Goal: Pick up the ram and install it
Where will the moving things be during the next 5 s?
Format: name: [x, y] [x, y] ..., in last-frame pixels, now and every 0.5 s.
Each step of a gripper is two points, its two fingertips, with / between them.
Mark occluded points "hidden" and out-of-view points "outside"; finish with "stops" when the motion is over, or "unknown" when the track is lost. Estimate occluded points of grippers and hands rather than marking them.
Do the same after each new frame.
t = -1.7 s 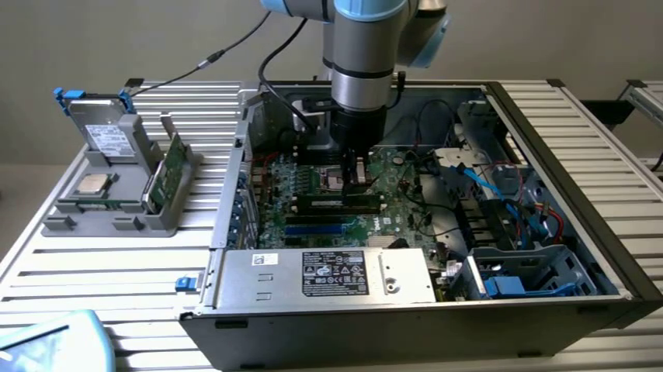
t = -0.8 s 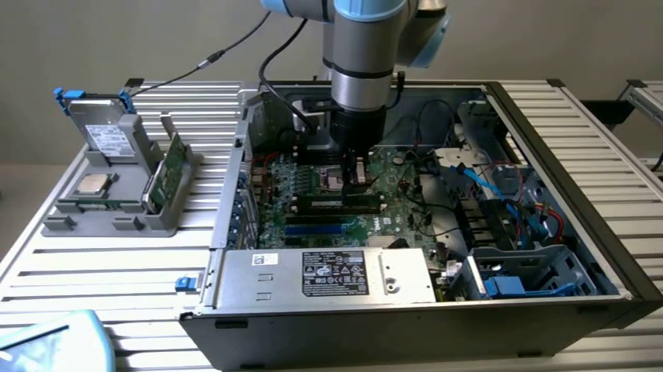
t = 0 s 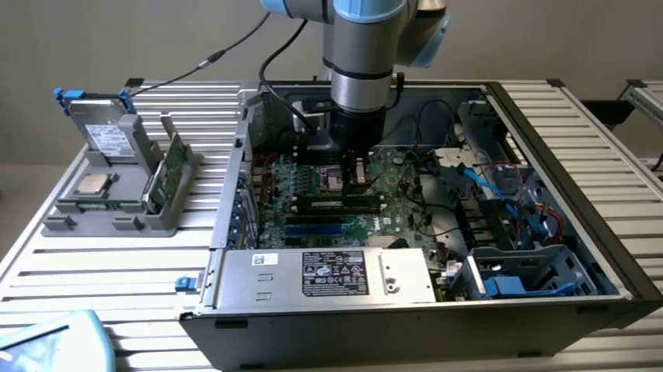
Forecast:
gripper: [347, 201]/[348, 203] [347, 201]/[348, 203] [347, 201]/[348, 203] [346, 197]/[349, 208] [344, 194]/[348, 209] [340, 192]/[344, 208] stops

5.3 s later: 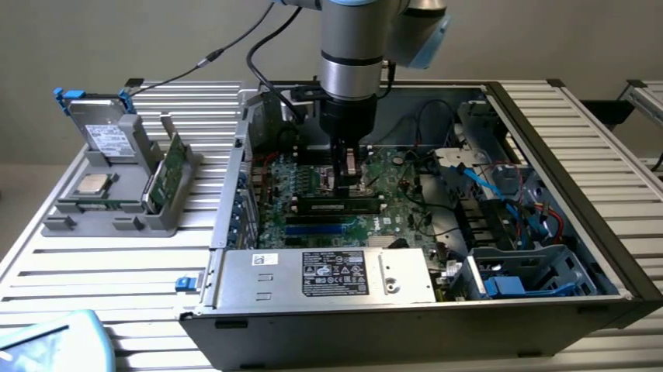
gripper: [339, 193]/[340, 197] [340, 195]/[340, 195] [353, 195]/[353, 195] [354, 198]/[354, 198] [354, 199]/[354, 199] [354, 199]/[354, 199] [354, 200]/[354, 200] [354, 200]/[354, 200] [353, 199]/[353, 199] [350, 198]/[350, 199] [346, 198]/[346, 199]

